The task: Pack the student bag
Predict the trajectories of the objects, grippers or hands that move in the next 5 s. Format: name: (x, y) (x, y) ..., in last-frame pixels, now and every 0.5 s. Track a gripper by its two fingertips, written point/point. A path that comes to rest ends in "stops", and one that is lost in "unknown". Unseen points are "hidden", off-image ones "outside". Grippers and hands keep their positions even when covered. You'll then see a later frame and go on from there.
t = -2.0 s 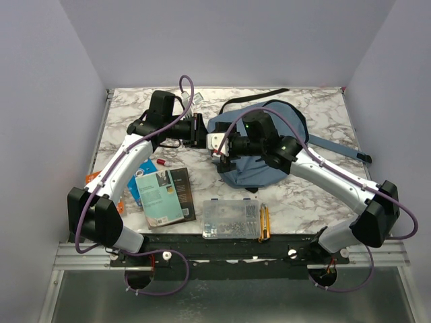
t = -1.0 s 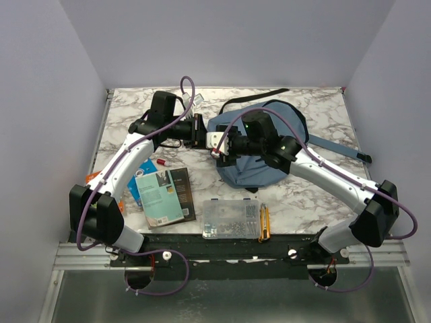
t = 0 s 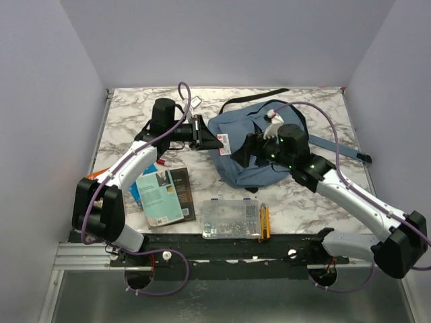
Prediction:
small red and white box: (224, 144) (238, 140) (240, 139) (242, 139) (241, 138) (251, 141) (260, 130) (258, 121) (259, 128) (259, 132) (260, 135)
robot's left gripper: (222, 145)/(223, 145) (238, 140)/(238, 139) (240, 139)/(240, 138) (242, 141)/(242, 140) (242, 141)/(242, 139) (234, 150)/(240, 145) (220, 148)/(234, 142) (243, 148)/(256, 142) (240, 158)/(252, 153) (238, 162)/(249, 157) (234, 161)/(247, 156)
robot's right gripper: (231, 156)/(248, 152) (240, 152)/(244, 156) (244, 146)/(244, 148) (246, 146)/(246, 147) (246, 143)/(246, 143) (254, 146)/(255, 146) (265, 134)/(266, 134) (259, 124)/(259, 124) (261, 136)/(262, 136) (261, 137)/(261, 137) (259, 133)/(265, 133)

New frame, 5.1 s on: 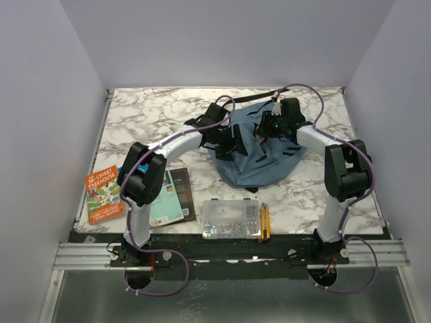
robot's left gripper: (233, 159)/(246, 154) (232, 148)/(246, 145) (233, 150)/(246, 148) (233, 150)/(246, 148) (233, 151)/(247, 149) (234, 152)/(248, 150) (232, 149)/(245, 148) (234, 148)/(245, 147) (245, 151)/(259, 151) (258, 146)/(271, 152) (254, 151)/(263, 156)
robot's right gripper: (257, 133)/(266, 133) (254, 125)/(261, 125) (251, 125)/(256, 125) (247, 127)/(255, 127) (243, 123)/(252, 123) (241, 123)/(245, 124) (244, 115)/(244, 115) (247, 117)/(247, 117) (259, 127)/(270, 130) (268, 166)/(275, 170) (269, 172)/(276, 180)

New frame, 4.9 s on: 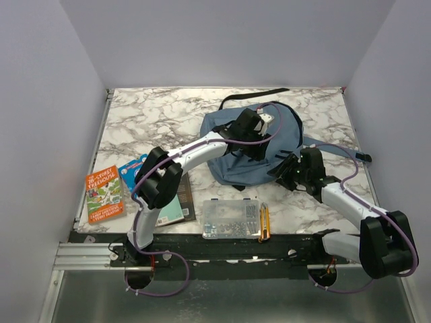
blue backpack: (251, 143) (251, 143) (251, 143) (251, 143) (250, 143) (249, 144) (247, 143) (246, 143) (246, 143) (246, 139) (243, 136)
robot's left gripper: (253, 151)/(263, 157) (253, 157)/(258, 161) (255, 159)/(256, 159) (256, 155)/(257, 155) (257, 151)/(258, 151) (258, 151)/(258, 151) (256, 146)/(256, 146) (253, 131)/(253, 131) (247, 114)/(247, 114) (248, 110)/(248, 110) (244, 105)/(244, 105)
robot's right gripper: (269, 172)/(276, 180) (270, 169)/(277, 177) (269, 161)/(279, 170) (265, 157)/(274, 161) (260, 147)/(269, 149) (258, 156)/(267, 157) (257, 153)/(257, 153) (254, 157)/(254, 157) (254, 159)/(254, 159) (255, 155)/(256, 155) (246, 142)/(254, 143)

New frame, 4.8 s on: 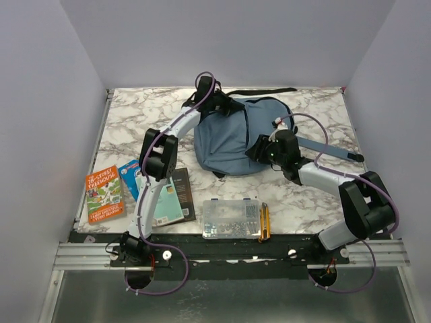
blue backpack: (242, 136) (245, 137) (248, 137) (249, 137) (248, 137) (248, 139) (250, 141) (250, 141) (250, 140) (249, 138) (250, 134)
robot's left gripper: (243, 105)/(243, 105) (247, 108)/(247, 108) (247, 103)/(247, 103) (246, 100)/(247, 97) (236, 104)/(244, 94) (263, 159)/(270, 156) (246, 165)/(254, 159) (245, 156)/(254, 152) (240, 172)/(249, 167) (249, 171)/(254, 158) (249, 177)/(255, 157)
robot's right gripper: (246, 152)/(254, 153) (248, 131)/(254, 133) (249, 130)/(249, 130) (249, 127)/(253, 128) (268, 125)/(282, 130) (278, 157)/(289, 163) (276, 155)/(288, 161) (280, 166)/(293, 180) (268, 174)/(268, 174) (265, 170)/(265, 170) (264, 161)/(264, 161)

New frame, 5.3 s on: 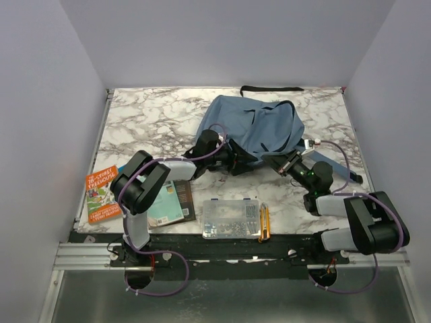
blue backpack: (251, 132) (255, 131) (257, 129) (257, 130) (255, 131) (252, 132) (252, 134) (254, 138) (254, 142) (252, 146) (251, 147)
robot's left gripper: (253, 168)/(257, 159) (251, 160)/(251, 160) (249, 152)/(249, 152) (249, 152)/(249, 152) (249, 156)/(249, 156) (251, 158)/(251, 158) (251, 159)/(252, 159) (231, 167)/(245, 162) (239, 168)/(252, 160) (233, 166)/(249, 160) (232, 165)/(247, 160)
robot's right gripper: (262, 156)/(262, 156) (261, 169)/(263, 171) (270, 170)/(281, 174) (269, 154)/(281, 157) (255, 153)/(268, 155) (256, 162)/(267, 164) (259, 166)/(265, 167) (256, 171)/(261, 171) (247, 175)/(256, 173) (250, 175)/(260, 173) (244, 161)/(259, 160)

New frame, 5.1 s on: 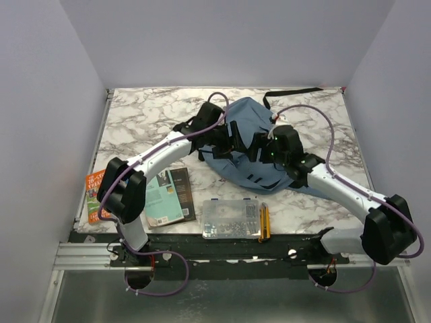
blue backpack: (251, 147) (251, 147) (251, 147) (251, 147) (252, 149) (248, 152) (236, 159) stops
robot's left gripper: (233, 157)/(247, 152) (240, 153)/(249, 150) (242, 147)/(249, 144) (253, 108)/(258, 105) (263, 118)/(265, 116) (261, 122)/(261, 122) (261, 121)/(263, 119) (251, 115)/(258, 112) (248, 145)/(252, 144) (240, 156)/(247, 153) (249, 154)/(251, 154)
robot's right gripper: (246, 152)/(262, 151) (261, 118)/(274, 120) (259, 126)/(268, 123) (263, 126)/(264, 126) (266, 128)/(266, 128) (256, 134)/(256, 134) (241, 147)/(245, 146) (258, 133)/(268, 141) (251, 143)/(257, 153) stops

